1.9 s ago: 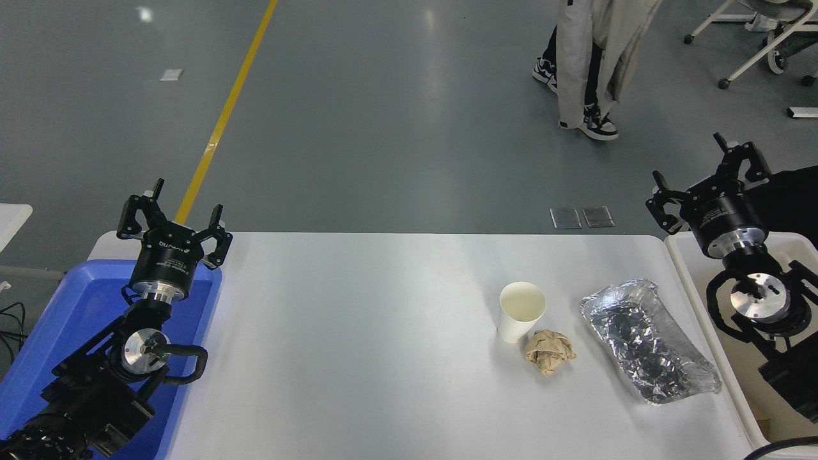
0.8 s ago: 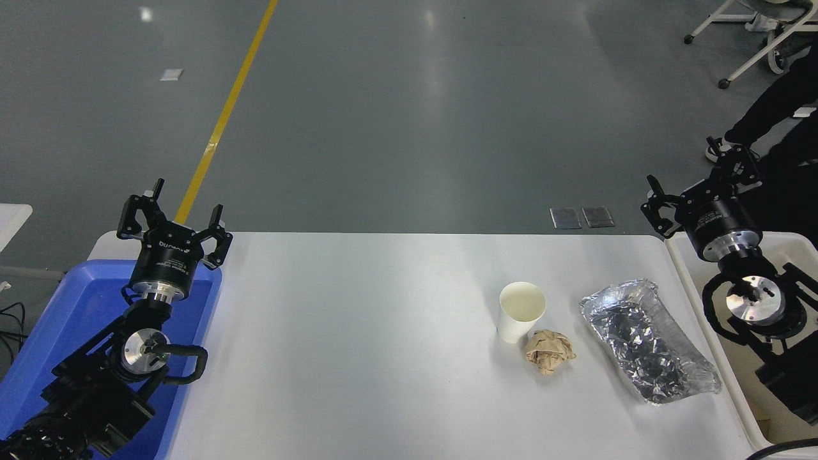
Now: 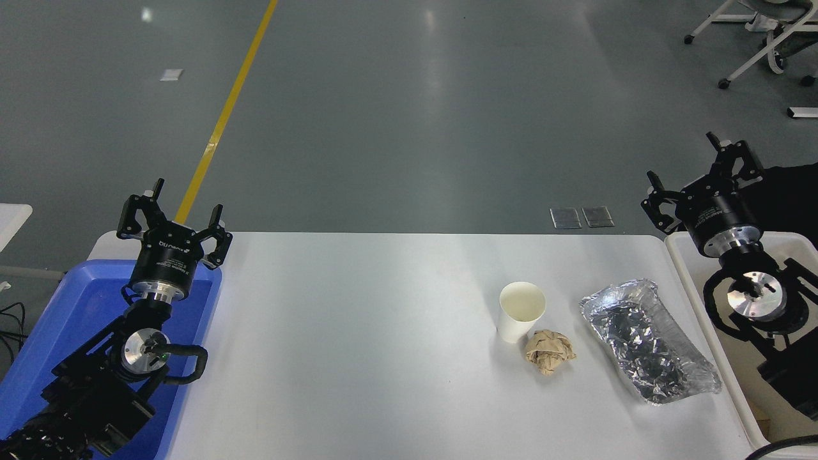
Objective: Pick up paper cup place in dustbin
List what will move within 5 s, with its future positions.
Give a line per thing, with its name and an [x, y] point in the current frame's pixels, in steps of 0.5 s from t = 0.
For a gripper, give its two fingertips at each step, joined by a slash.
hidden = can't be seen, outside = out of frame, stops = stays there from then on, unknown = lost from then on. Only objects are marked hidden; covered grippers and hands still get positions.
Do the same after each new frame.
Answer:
robot's right gripper: [704, 136]/[650, 172] [700, 126]/[653, 168] [683, 95]/[666, 149] [656, 137]/[684, 178] [657, 144]/[709, 167] [600, 166]/[660, 182] [546, 212]/[611, 226] [526, 233]/[592, 241] [523, 246]/[586, 252] [530, 270]/[584, 269] [536, 290]/[586, 286]

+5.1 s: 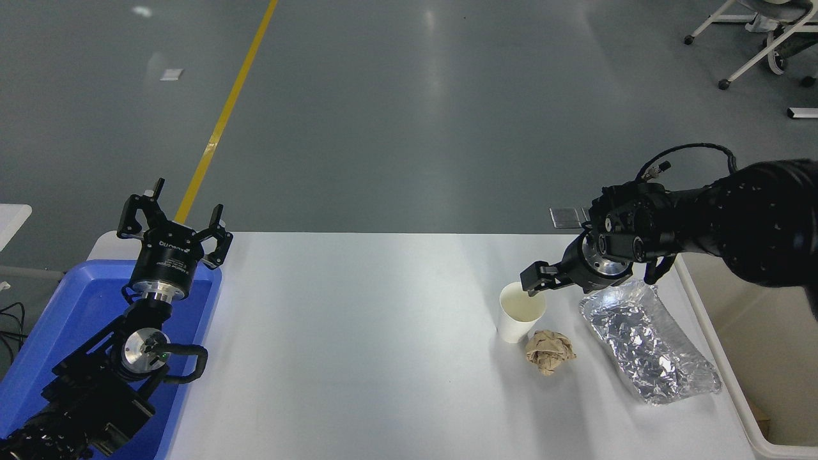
white paper cup: [520, 312] [520, 312] [520, 312] [520, 312] [518, 303] [513, 252] [535, 157] [556, 113] [634, 96] [742, 135] [801, 197]
robot's right gripper: [536, 292]/[586, 289] [538, 298]/[584, 296] [537, 305]/[574, 305] [546, 308]/[554, 308] [539, 299]/[539, 299] [537, 241]/[537, 241] [567, 146]/[567, 146] [578, 114]/[578, 114] [664, 100]/[664, 100] [787, 134]/[787, 134] outside

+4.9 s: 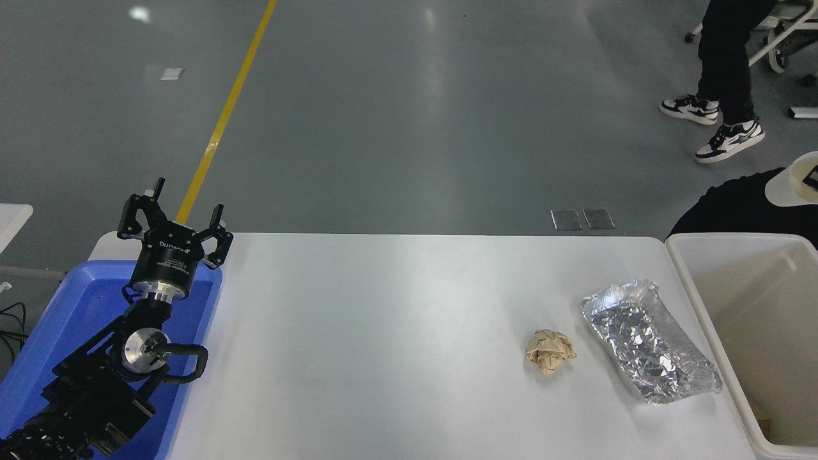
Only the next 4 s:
white paper cup: [799, 181] [812, 260] [795, 309] hidden hidden hidden hidden hidden hidden
robot's right gripper: outside outside [816, 330]/[816, 330] [796, 309]/outside [777, 223]/[806, 268] [655, 132]/[696, 162] [547, 168]/[596, 185] [538, 216]/[600, 230] [536, 225]/[605, 233]

